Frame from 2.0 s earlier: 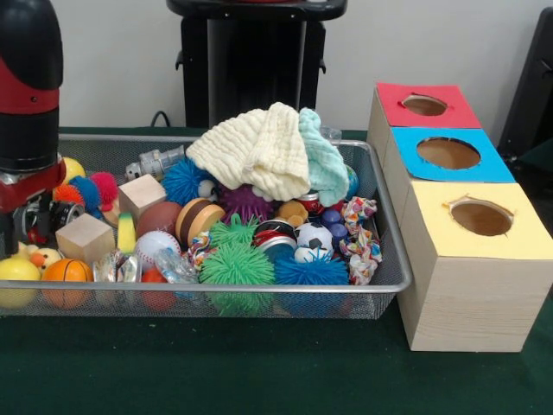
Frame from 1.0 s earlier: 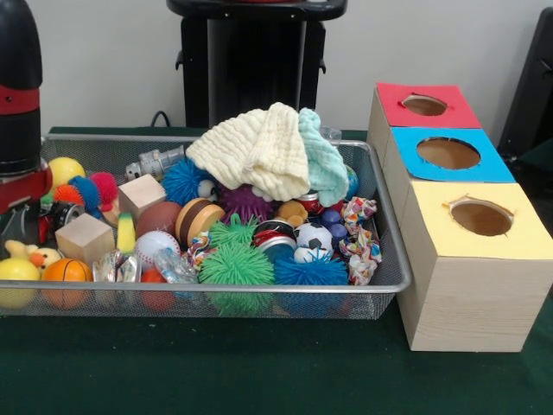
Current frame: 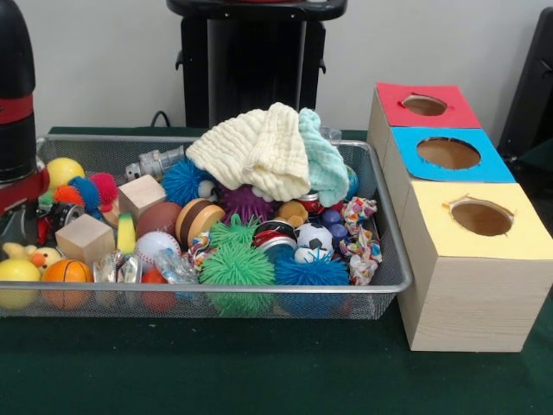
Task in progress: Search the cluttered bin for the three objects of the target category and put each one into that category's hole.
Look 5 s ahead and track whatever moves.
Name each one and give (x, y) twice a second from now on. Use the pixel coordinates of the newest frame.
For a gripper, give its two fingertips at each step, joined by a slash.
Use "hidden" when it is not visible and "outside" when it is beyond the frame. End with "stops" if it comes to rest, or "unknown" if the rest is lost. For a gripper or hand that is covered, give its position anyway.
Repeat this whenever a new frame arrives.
gripper: (25, 248)/outside (37, 211)/(9, 225) (55, 200)/(29, 215) (63, 205)/(38, 219) (56, 211)/(29, 224) (50, 228)/(24, 239) (56, 253)/(32, 265) (65, 266)/(45, 279) (66, 269)/(47, 284) (62, 274)/(45, 289) (61, 279)/(46, 296)

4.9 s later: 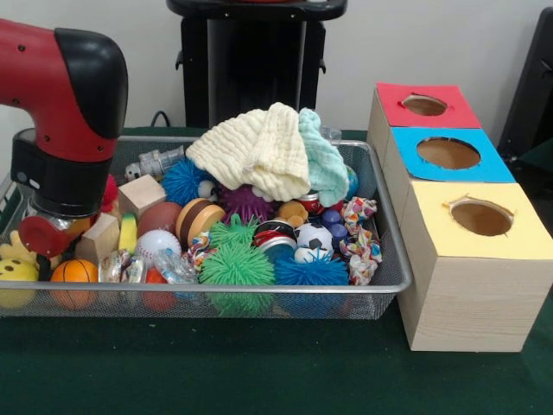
yellow plush duck: (28, 252) (29, 251) (35, 233) (30, 223) (23, 222) (23, 222) (24, 221) (26, 218) (31, 177) (13, 108) (66, 64)
crushed red soda can: hidden hidden hidden hidden hidden (52, 207) (53, 210) (53, 210) (50, 225) (92, 243) (92, 243)
wooden cube: (95, 239) (96, 237) (105, 215) (105, 209) stops
gripper: (62, 280)/(46, 296) (62, 277)/(45, 294) (72, 245)/(55, 263) (67, 222)/(49, 241) (62, 223)/(44, 242) (50, 231)/(34, 247) (41, 237)/(40, 238) (44, 234)/(43, 235) (51, 194)/(49, 195) (31, 126)/(29, 126) (72, 84)/(70, 85)

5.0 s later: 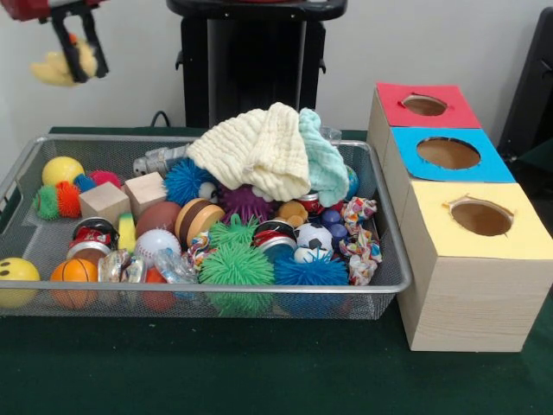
yellow plush duck: (66, 64) (181, 37) (272, 36) (330, 59) (354, 75) (393, 68) (427, 65) (443, 76) (443, 90) (435, 102) (436, 103)
gripper: (82, 80)/(80, 81) (206, 43)/(205, 44) (314, 37)/(312, 38) (360, 65)/(359, 66) (379, 82)/(378, 82) (411, 74)/(410, 75) (457, 68)/(456, 69) (468, 81)/(467, 81) (469, 94)/(467, 95) (456, 109)/(455, 110) (456, 116)/(455, 117)

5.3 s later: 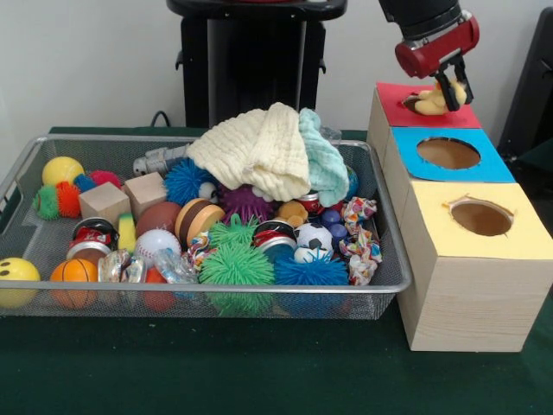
yellow plush duck: (441, 99) (449, 86) (446, 82) (443, 81) (442, 82) (439, 82) (436, 81) (435, 80) (435, 80) (432, 81) (430, 82)
gripper: (461, 105)/(460, 106) (470, 92)/(469, 93) (464, 89)/(463, 90) (460, 89)/(459, 90) (462, 89)/(461, 90) (458, 88)/(457, 89) (454, 87)/(453, 88) (454, 86)/(453, 87) (454, 86)/(453, 86) (451, 88)/(450, 88) (449, 88)/(448, 89)

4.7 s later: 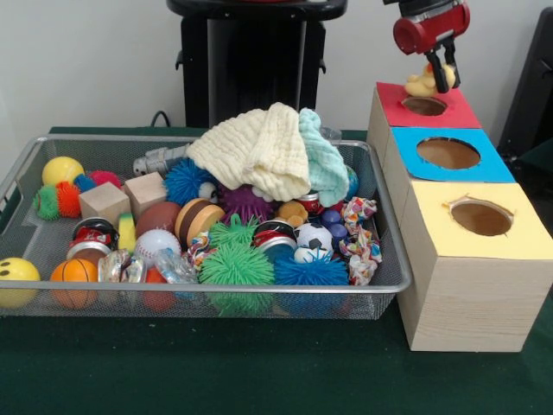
yellow plush duck: (430, 82) (430, 82) (435, 85) (431, 86) (430, 89) (429, 93) (429, 95) (429, 95) (427, 94) (424, 93) (421, 95)
gripper: (449, 88)/(448, 89) (450, 89)/(449, 89) (454, 90)/(453, 91) (451, 91)/(448, 93) (459, 88)/(440, 97) (461, 90)/(442, 98) (462, 88)/(443, 96) (470, 83)/(450, 89) (446, 86)/(427, 93) (433, 79)/(414, 86) (426, 82)/(406, 88)

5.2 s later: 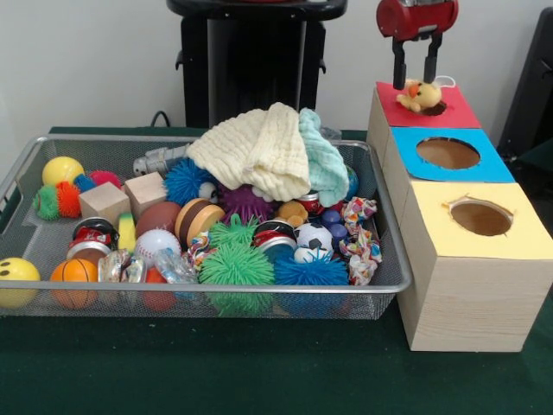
yellow plush duck: (420, 96) (419, 96) (417, 99) (419, 101) (419, 103) (421, 105) (427, 110) hidden hidden hidden hidden
gripper: (423, 82)/(403, 88) (420, 83)/(400, 88) (413, 90)/(406, 92) (413, 93)/(413, 93) (411, 97)/(411, 97) (415, 108)/(415, 108) (418, 111)/(418, 111) (421, 118)/(421, 118) (428, 113)/(428, 113) (431, 100)/(431, 100) (405, 81)/(405, 81)

